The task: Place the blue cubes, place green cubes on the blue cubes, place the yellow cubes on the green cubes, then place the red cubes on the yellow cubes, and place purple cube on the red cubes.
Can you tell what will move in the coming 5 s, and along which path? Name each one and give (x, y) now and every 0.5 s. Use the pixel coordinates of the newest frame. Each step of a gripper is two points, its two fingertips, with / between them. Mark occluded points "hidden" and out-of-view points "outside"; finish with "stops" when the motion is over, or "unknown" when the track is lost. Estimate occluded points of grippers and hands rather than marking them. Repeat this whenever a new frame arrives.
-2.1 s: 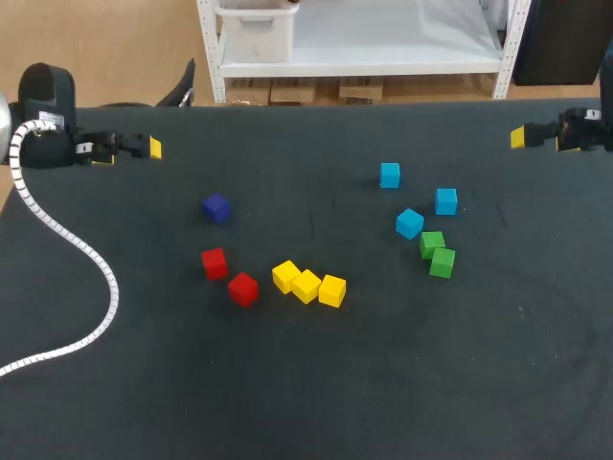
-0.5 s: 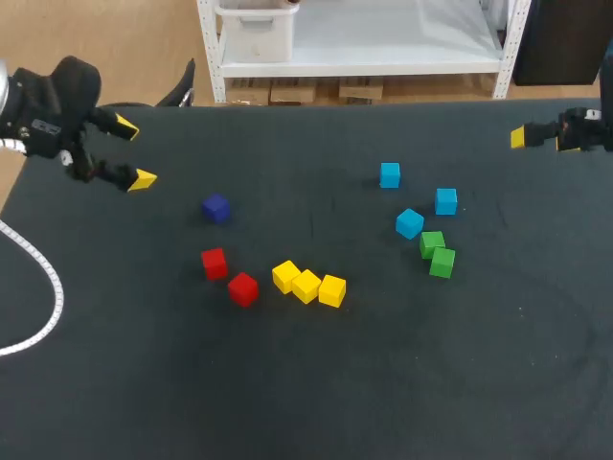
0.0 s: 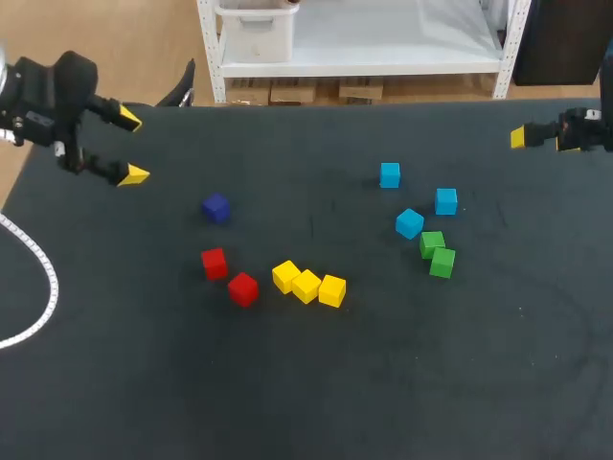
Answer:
robot's left gripper: (137, 128)/(143, 175) (164, 129)/(156, 176) stops
robot's right gripper: (516, 143)/(559, 147) (516, 143)/(559, 147) (515, 143)/(558, 145) (512, 163)/(546, 138) (524, 172)/(536, 127) (533, 169)/(529, 119) (491, 172)/(474, 116) (475, 183)/(449, 132) (425, 172)/(419, 126) (387, 175)/(403, 141) (394, 179)/(402, 143)

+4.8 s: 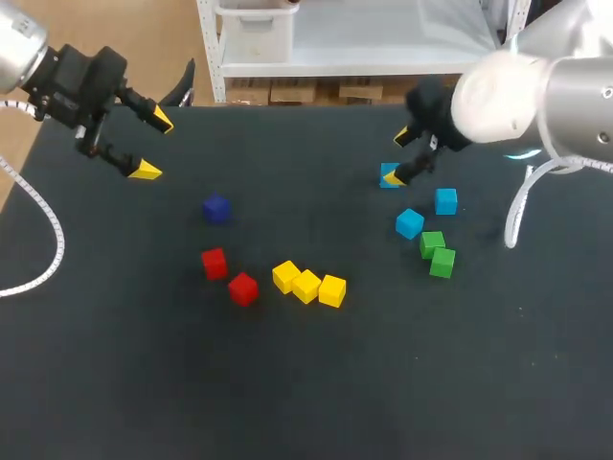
light blue cube: (390, 175) (390, 175) (390, 175) (390, 175) (390, 175) (385, 167) (370, 187) (353, 218) (345, 230) stops
robot's right gripper: (390, 180)/(399, 144) (395, 182)/(398, 146) (398, 191)/(397, 155) (398, 190)/(395, 155) (394, 184)/(392, 163) (388, 164)/(388, 152) (372, 191)/(371, 178) (355, 225)/(353, 210) (347, 234)/(346, 219) stops

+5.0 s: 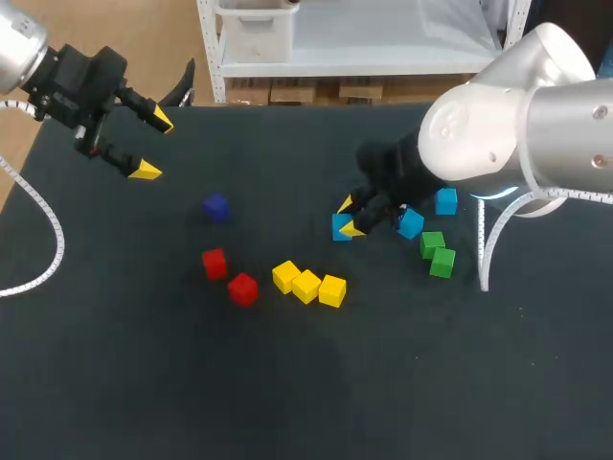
light blue cube: (410, 223) (410, 223) (410, 223) (410, 223) (410, 223) (410, 223) (410, 223) (410, 223) (409, 221) (401, 217) (388, 213)
robot's right gripper: (345, 231)/(344, 217) (346, 235)/(344, 215) (361, 227)/(357, 184) (426, 220)/(407, 176) (437, 216)/(412, 173) (438, 227)/(405, 187) (426, 225)/(401, 201) (427, 228)/(399, 206) (418, 225)/(401, 213) (412, 213)/(401, 200) (393, 214)/(389, 200)

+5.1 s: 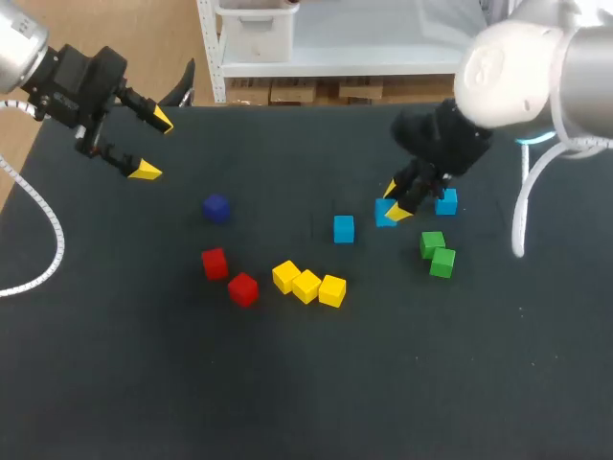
light blue cube: (386, 213) (384, 220) (381, 226) (379, 228) (375, 229) stops
robot's right gripper: (391, 216)/(389, 203) (386, 226)/(388, 212) (388, 229)/(389, 213) (383, 235)/(384, 218) (380, 233)/(379, 217) stops

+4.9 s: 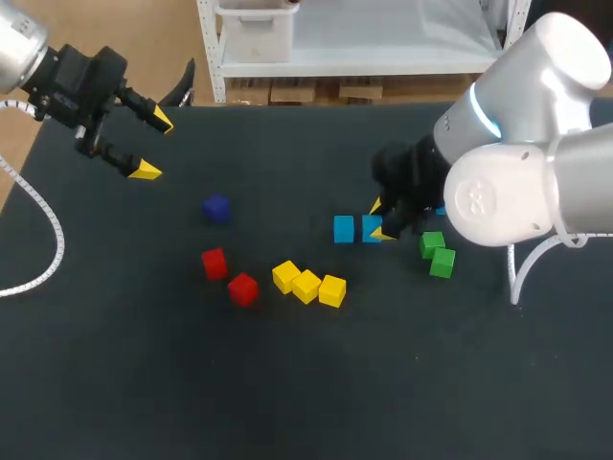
light blue cube: (446, 201) (446, 201) (446, 201) (446, 201) (446, 201) (445, 199) (450, 182) (452, 189) (424, 271) (398, 316) (372, 319)
robot's right gripper: (377, 235)/(376, 217) (381, 236)/(380, 203) (429, 205)/(436, 163) (454, 213)/(459, 171) (456, 217)/(456, 175) (453, 209)/(451, 186) (457, 193)/(458, 179) (459, 190)/(460, 174) (436, 278)/(435, 260) (404, 336)/(403, 315) (381, 328)/(380, 309)

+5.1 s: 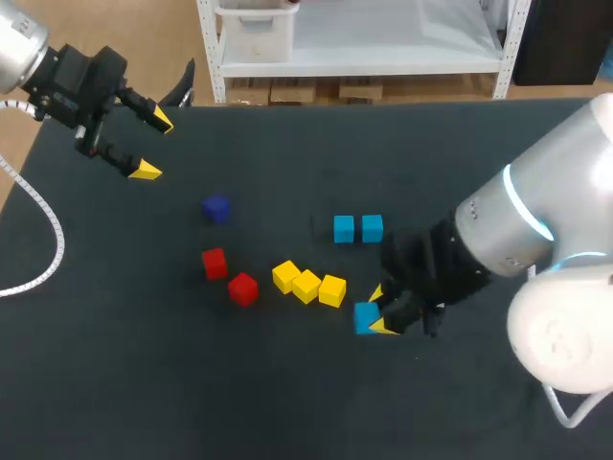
robot's left gripper: (168, 130)/(157, 172) (168, 130)/(157, 172) (168, 130)/(157, 172) (169, 130)/(157, 172) (168, 130)/(157, 172) (168, 130)/(157, 172) (216, 140)/(206, 185) (291, 182)/(266, 232) (333, 219)/(287, 258) (358, 259)/(303, 286) (394, 298)/(335, 318)
robot's right gripper: (376, 327)/(374, 308) (374, 332)/(371, 311) (388, 317)/(387, 265) (487, 227)/(488, 180) (551, 199)/(539, 156) (549, 202)/(535, 160) stops

